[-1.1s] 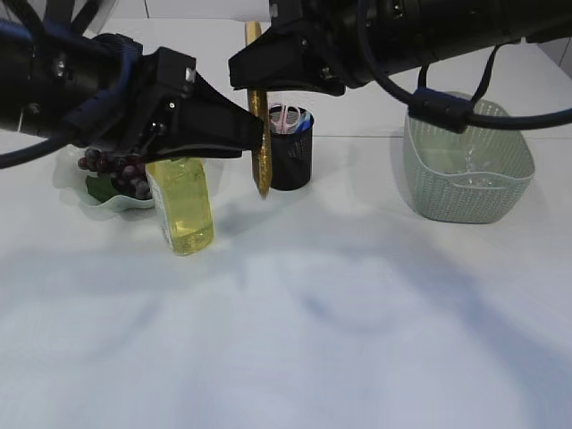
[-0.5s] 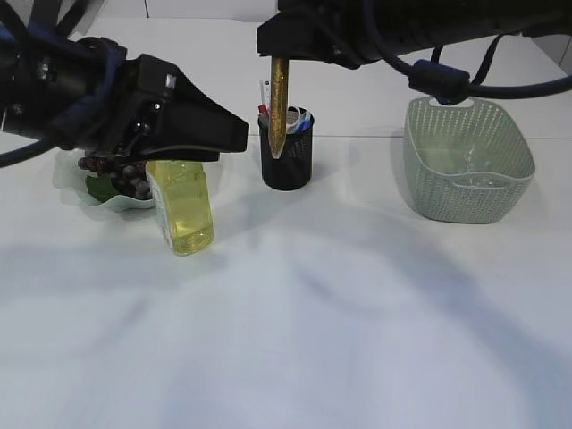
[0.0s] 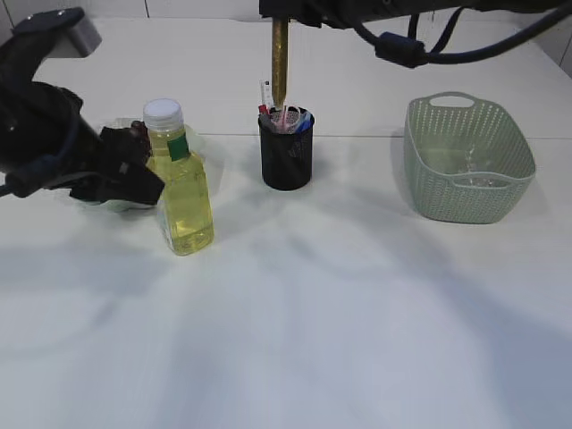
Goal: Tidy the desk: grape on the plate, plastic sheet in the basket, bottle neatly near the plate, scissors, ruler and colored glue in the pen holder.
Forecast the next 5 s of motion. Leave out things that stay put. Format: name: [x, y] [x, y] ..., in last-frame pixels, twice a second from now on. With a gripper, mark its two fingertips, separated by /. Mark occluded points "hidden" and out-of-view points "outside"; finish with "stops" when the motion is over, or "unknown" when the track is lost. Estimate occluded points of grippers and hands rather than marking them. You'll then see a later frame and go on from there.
gold glitter glue tube: [280, 46] [289, 35] [282, 70] [282, 77] [278, 139] [281, 147] stops
robot's left gripper: [136, 186]/[160, 193] [61, 202]/[90, 208] [45, 237]/[70, 241] [45, 240]/[69, 244] [45, 240]/[68, 244] [44, 242]/[67, 246] [42, 246]/[65, 249] [39, 237]/[62, 240] [22, 212]/[51, 213] outside/[4, 174] outside
robot's right gripper: [266, 4]/[277, 6] [278, 5]/[288, 5] [270, 52]/[278, 50] [268, 52]/[277, 49] [264, 60]/[283, 54] [270, 62]/[293, 59] [345, 114]/[372, 108] [396, 148]/[427, 141] [492, 156]/[530, 144] outside outside

